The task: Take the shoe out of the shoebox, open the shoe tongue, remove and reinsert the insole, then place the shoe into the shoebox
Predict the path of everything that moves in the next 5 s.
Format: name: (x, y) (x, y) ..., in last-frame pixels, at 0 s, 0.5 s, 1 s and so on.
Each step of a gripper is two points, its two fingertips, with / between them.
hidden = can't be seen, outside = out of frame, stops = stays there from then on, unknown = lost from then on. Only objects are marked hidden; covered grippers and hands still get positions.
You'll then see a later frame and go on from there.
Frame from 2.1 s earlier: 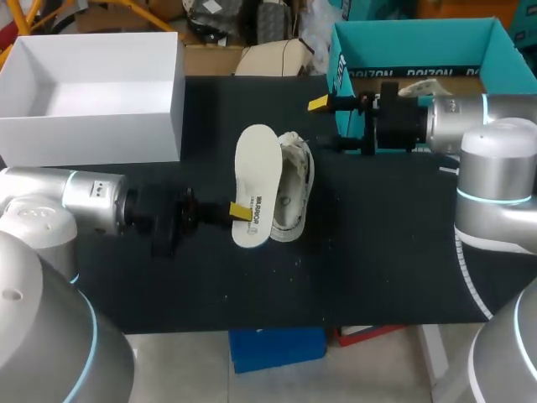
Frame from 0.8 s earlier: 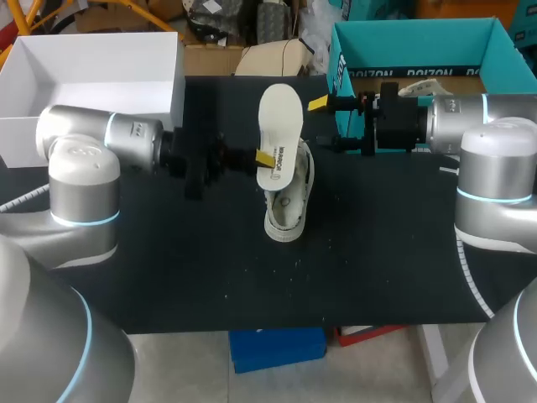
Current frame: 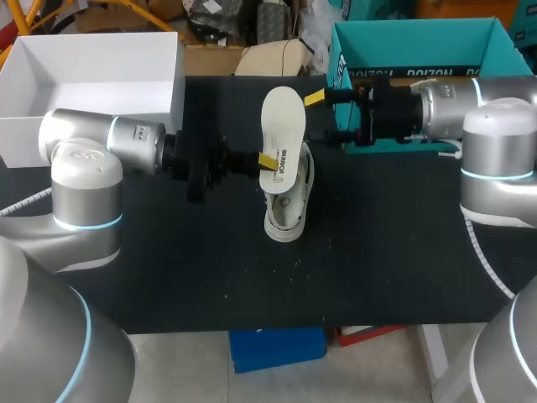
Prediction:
robot's left gripper: (277, 168)/(277, 169) (277, 168)/(277, 169) (277, 168)/(277, 169) (277, 168)/(277, 169) (277, 168)/(277, 169) (246, 163)/(237, 176) (247, 160)/(220, 172) (266, 154)/(229, 158) (278, 147)/(236, 162) (287, 146)/(241, 158) (300, 144)/(254, 151)
robot's right gripper: (304, 104)/(307, 134) (286, 117)/(289, 142) (283, 129)/(285, 142) (282, 129)/(284, 141) (285, 133)/(285, 134) stops

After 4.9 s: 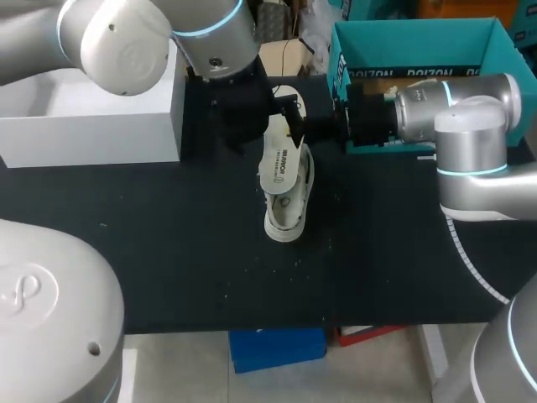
robot's left gripper: (297, 145)/(251, 153) (301, 125)/(255, 131) (298, 95)/(254, 99) (305, 72)/(264, 76) (311, 69)/(270, 73) (295, 90)/(251, 94) (295, 132)/(249, 134) (298, 159)/(251, 162) (290, 150)/(246, 161) (273, 148)/(239, 168) (268, 140)/(242, 167)

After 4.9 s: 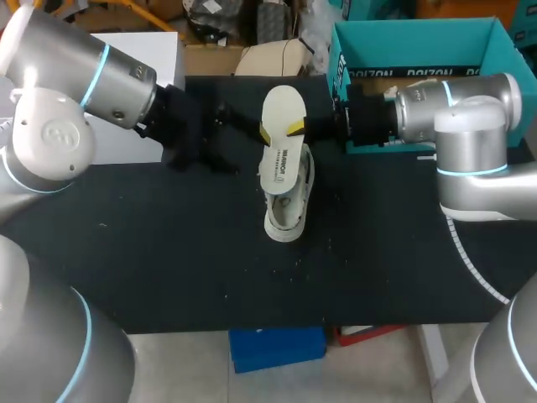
white insole: (282, 139) (282, 139) (282, 139) (282, 139) (282, 139) (283, 139) (286, 144) (282, 166) (279, 177) (278, 179) (277, 186)
robot's left gripper: (269, 145)/(242, 170) (268, 138)/(248, 168) (270, 138)/(259, 166) (274, 140)/(272, 158) (277, 141)/(278, 155) (284, 144)/(284, 151) (288, 150)/(288, 152) (286, 170)/(285, 172) (278, 188)/(277, 190) stops
robot's right gripper: (285, 133)/(286, 134) (285, 133)/(286, 134) (285, 133)/(286, 134) (285, 133)/(286, 134) (285, 133)/(286, 134) (285, 133)/(286, 134) (289, 126)/(292, 135) (306, 119)/(324, 141) (324, 132)/(350, 149) (326, 138)/(355, 151) (337, 173)/(373, 176)

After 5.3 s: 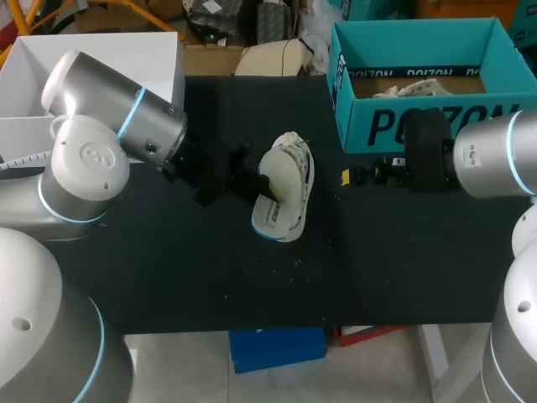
white insole: (277, 195) (274, 214) (276, 212) (284, 197) (286, 190) (286, 190) (288, 185) stops
robot's left gripper: (279, 199)/(278, 201) (277, 220)/(275, 222) (278, 218)/(276, 220) (286, 204)/(285, 205) (289, 193)/(288, 194) (297, 188)/(282, 200) (283, 203)/(281, 205) (284, 198)/(282, 200) (287, 191)/(285, 193) (289, 188)/(287, 190) (286, 202)/(284, 204)

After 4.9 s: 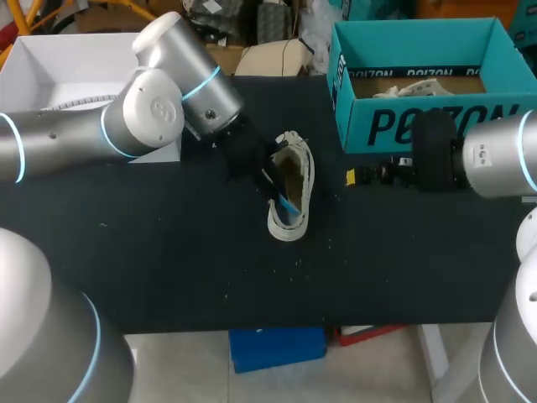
robot's left gripper: (288, 199)/(286, 201) (293, 206)/(285, 210) (293, 188)/(278, 195) (273, 192)/(262, 193) (279, 206)/(273, 207) (286, 214)/(285, 215) (290, 218)/(281, 219) (282, 195)/(281, 195) (286, 208)/(286, 208) (286, 218)/(286, 218) (293, 183)/(293, 183)

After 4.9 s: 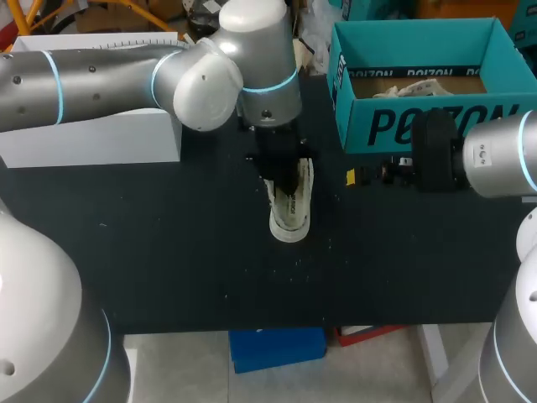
robot's left gripper: (293, 195)/(293, 195) (272, 129)/(272, 129) (273, 130)/(273, 130) (288, 157)/(288, 157) (281, 167)/(281, 167) (275, 162)/(275, 162) (282, 182)/(282, 182) (270, 156)/(270, 156) (254, 151)/(248, 152) (273, 148)/(236, 156) (265, 130)/(230, 156)

